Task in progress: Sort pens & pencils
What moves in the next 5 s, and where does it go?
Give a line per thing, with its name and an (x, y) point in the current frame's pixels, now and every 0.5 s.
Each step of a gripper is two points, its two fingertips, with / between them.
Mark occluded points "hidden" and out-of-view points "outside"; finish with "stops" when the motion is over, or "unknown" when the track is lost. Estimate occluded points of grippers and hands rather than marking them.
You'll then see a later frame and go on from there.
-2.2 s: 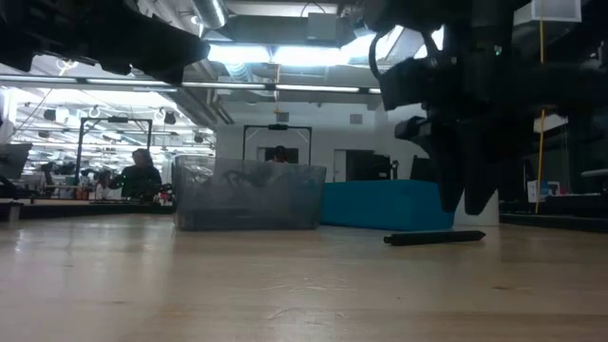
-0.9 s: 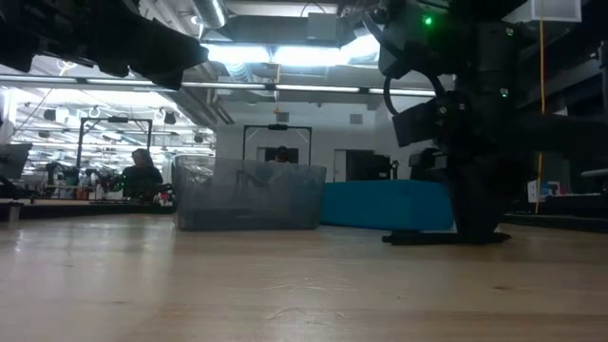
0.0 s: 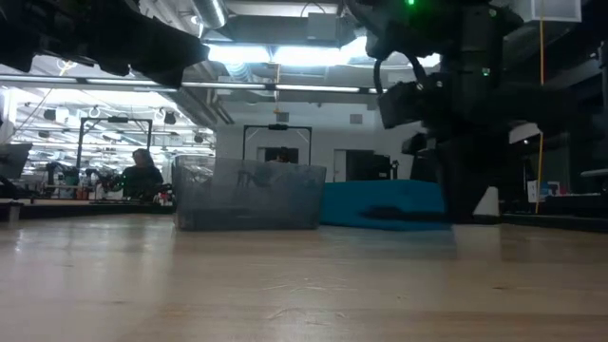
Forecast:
black pen: (429, 217) (407, 148) (400, 101) (394, 54) (388, 28) (375, 20) (329, 32) (295, 38) (289, 38) (289, 37) (275, 42)
robot's left gripper: (207, 52)/(199, 46) (212, 47)/(204, 42) (219, 28)/(213, 24) (217, 22)/(211, 17) (219, 21)/(213, 17) (235, 15)/(230, 9) (267, 29)/(264, 23) (284, 43)/(282, 38) (283, 34)/(280, 29) (284, 37)/(282, 31) (305, 38)/(303, 32)
robot's right gripper: (456, 231)/(453, 231) (431, 164)/(429, 165) (417, 88)/(416, 89) (395, 53)/(394, 54) (386, 46)/(385, 47) (375, 41)/(374, 43) (327, 54)/(327, 55) (291, 59)/(290, 60) (287, 56)/(287, 58) (287, 55)/(286, 56) (275, 57)/(274, 58)

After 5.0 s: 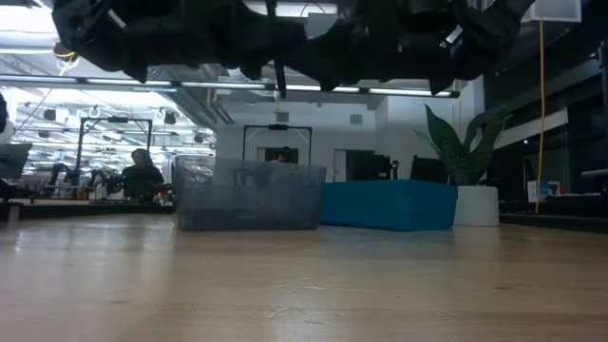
black pen: (275, 42) (277, 47) (278, 49) (274, 50) (266, 54) (257, 63) (248, 91) (241, 128) (234, 165) (255, 224) (255, 224)
robot's left gripper: (305, 38)/(303, 32) (303, 47)/(301, 43) (302, 54)/(300, 50) (291, 50)/(290, 48) (288, 51)/(287, 50) (272, 69)/(272, 68) (263, 100)/(262, 99) (259, 149)/(258, 148) (235, 185)/(235, 184) (237, 199)/(235, 196) (247, 176)/(246, 174)
robot's right gripper: (275, 57)/(274, 58) (277, 64)/(277, 65) (278, 68)/(277, 69) (277, 64)/(276, 65) (281, 59)/(280, 60) (315, 70)/(313, 73) (339, 65)/(338, 68) (350, 82)/(349, 84) (352, 84)/(351, 86) (358, 93)/(356, 95) (358, 93)/(356, 95)

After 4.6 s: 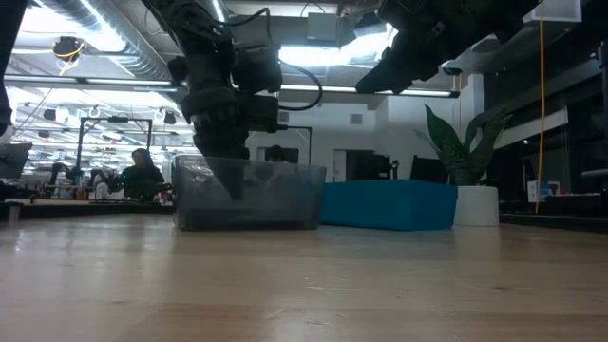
robot's left gripper: (237, 199)/(235, 196) (261, 152)/(260, 149) (212, 39)/(208, 33) (158, 31)/(152, 24) (156, 61)/(150, 55) (149, 66)/(142, 60) (148, 62)/(141, 56) (148, 68)/(140, 62) stops
robot's right gripper: (358, 93)/(356, 95) (359, 91)/(357, 93) (408, 3)/(405, 7) outside/(462, 2) (482, 26)/(477, 30) (482, 40)/(477, 44) (486, 61)/(482, 64) (486, 63)/(481, 66) (489, 68)/(484, 70) (531, 49)/(523, 52) (537, 59)/(529, 62)

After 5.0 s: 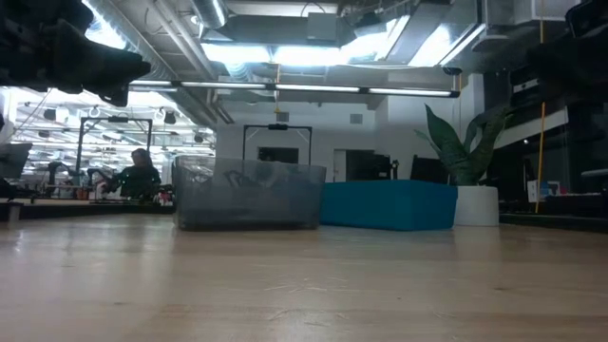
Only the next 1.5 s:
robot's right gripper: (537, 59)/(529, 62) (506, 73)/(501, 76) stops

